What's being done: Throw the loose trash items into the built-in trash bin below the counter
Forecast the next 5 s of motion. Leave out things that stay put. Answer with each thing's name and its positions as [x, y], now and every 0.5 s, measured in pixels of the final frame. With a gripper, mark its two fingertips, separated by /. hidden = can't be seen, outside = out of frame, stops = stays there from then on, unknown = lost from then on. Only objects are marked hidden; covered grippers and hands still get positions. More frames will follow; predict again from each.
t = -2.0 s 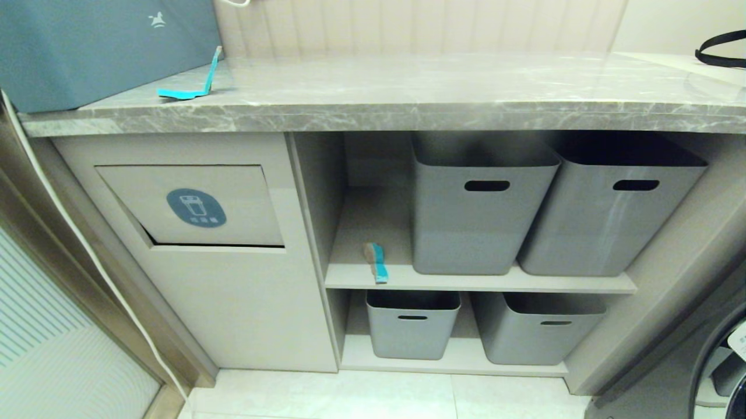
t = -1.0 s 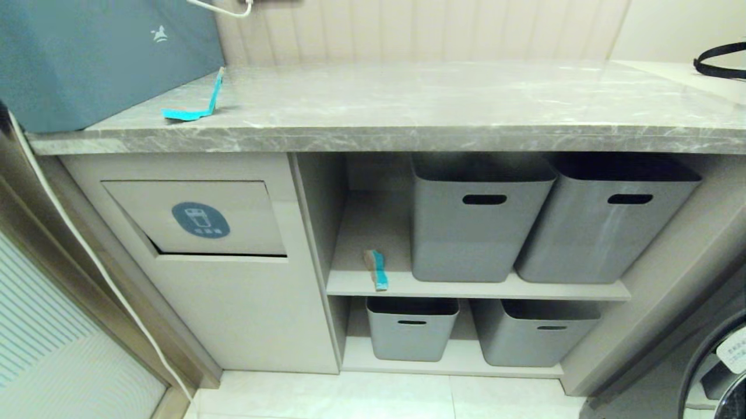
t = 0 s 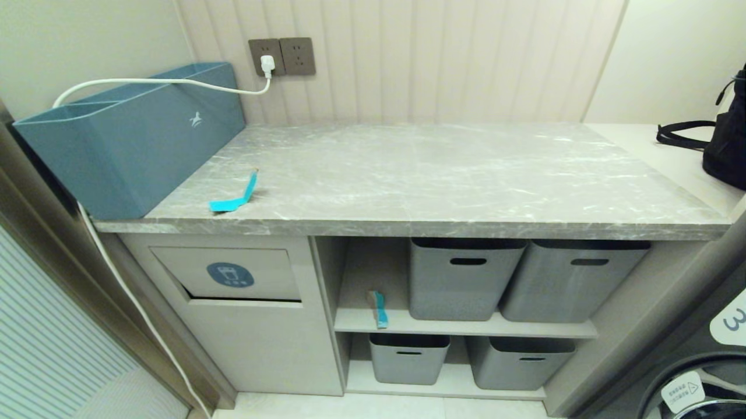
teal and brown wrapper: [240, 197] [250, 224] [256, 241] stops
teal and brown wrapper: [379, 307] [379, 320] [379, 328] stops
trash bin flap with blue label: [227, 274] [236, 291] [241, 303] stops
robot's left gripper: outside outside outside outside/[11, 417] [77, 286]/[123, 258] [147, 270]/[203, 247] [195, 229]/[246, 219] [239, 214]/[285, 212] [245, 220]/[290, 220] [246, 222]/[291, 222] [250, 223]/[289, 224]

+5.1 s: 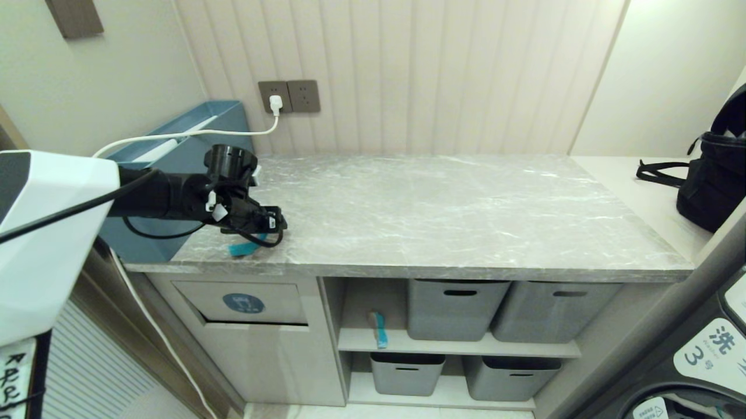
teal and brown wrapper: [256, 241] [254, 235] [249, 229] [224, 228] [204, 266] [188, 324] [171, 343] [127, 346] [137, 344] [141, 323] [156, 283]
teal and brown wrapper: [379, 328] [379, 328] [379, 328] [379, 328] [379, 324] [379, 318] [378, 304] [378, 287] [377, 268] [377, 261] [377, 261]
trash bin flap with blue label: [241, 303] [241, 303] [241, 303] [241, 303] [238, 296] [234, 287] [224, 269] [211, 244] [196, 216] [191, 206] [190, 205]
robot's left gripper: [252, 223]/[286, 224] [267, 229]/[268, 229] [264, 221]/[266, 221] [257, 208]/[259, 208] [191, 257]/[193, 257] [202, 320]/[204, 320] [211, 322]/[213, 322] [146, 327]/[148, 326] [162, 331]/[164, 330] [162, 308]/[164, 308] [172, 268]/[174, 268]

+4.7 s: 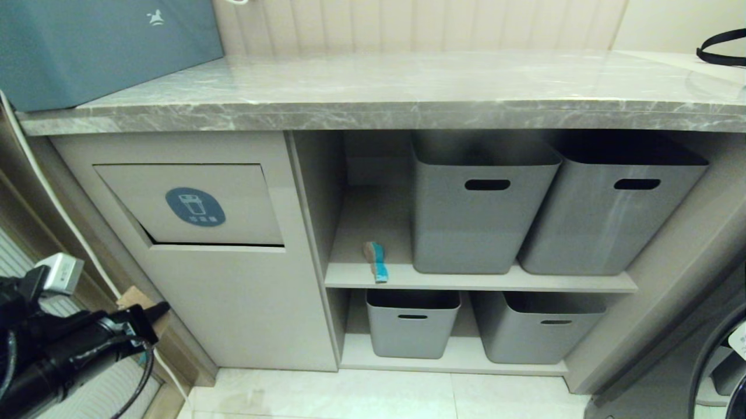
teal and brown wrapper: [141, 314] [164, 268] [186, 226] [195, 221] [204, 218] [213, 214] [242, 225] hidden hidden hidden hidden
trash bin flap with blue label: [190, 205] [190, 205] [190, 205] [191, 203] [195, 198] [198, 192] [200, 189] [199, 192] [191, 203] stops
robot's left gripper: [163, 301]/[164, 301] [183, 259]/[184, 259] [201, 224]/[202, 224] [209, 214]/[210, 214] [220, 209]/[221, 209] [223, 208]/[224, 208] [218, 203]/[231, 203] [205, 204]/[236, 202] [194, 215]/[232, 213] [154, 224]/[204, 220] [83, 243]/[150, 245]

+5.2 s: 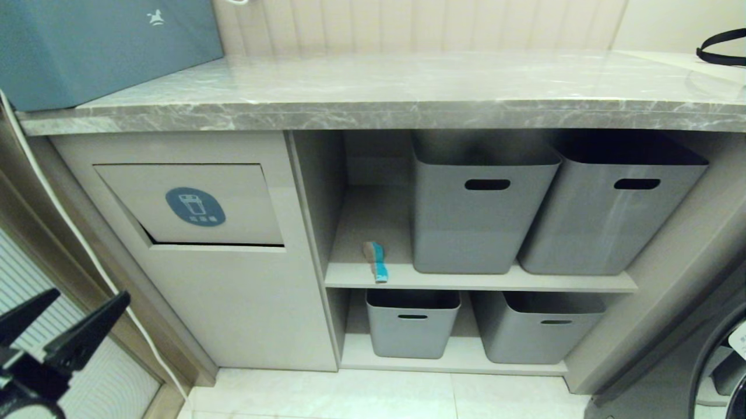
robot's left gripper: [52, 286]/[127, 289] outside outside outside outside outside outside outside outside [114, 312]/[115, 314] [292, 320]/[293, 321]

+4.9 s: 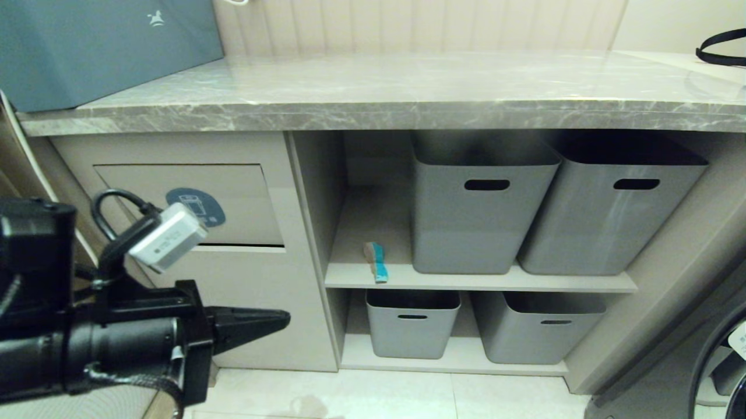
robot's left gripper: [285, 311]/[286, 312] [316, 327]/[321, 330] [358, 289]/[388, 299] [369, 274]/[407, 283] [359, 263]/[398, 268] [361, 252]/[400, 255] [358, 248]/[396, 252] [358, 246]/[391, 250] [376, 250]/[378, 250] stops

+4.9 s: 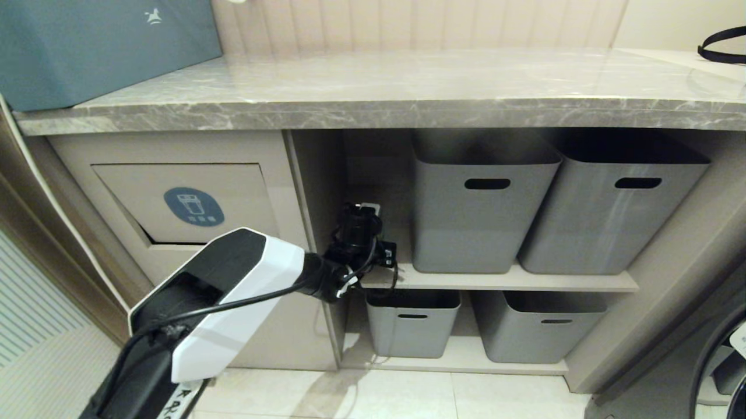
teal and brown wrapper: hidden [356, 282] [283, 272] [206, 262] [145, 251] [189, 230] [219, 218] [230, 214] [233, 210] [234, 210] hidden
trash bin flap with blue label: [191, 205] [191, 205] [191, 205] [191, 205] [191, 205] [194, 200] [198, 191] [201, 185] stops
robot's left gripper: [384, 241]/[385, 241] [357, 274]/[359, 274] [247, 275]/[248, 275] [117, 282]/[119, 281] [142, 239]/[143, 238] [192, 224]/[193, 223] [220, 206]/[221, 205] [227, 204]/[228, 204] [227, 198]/[228, 198] [225, 199]/[228, 199] [214, 201]/[238, 198]

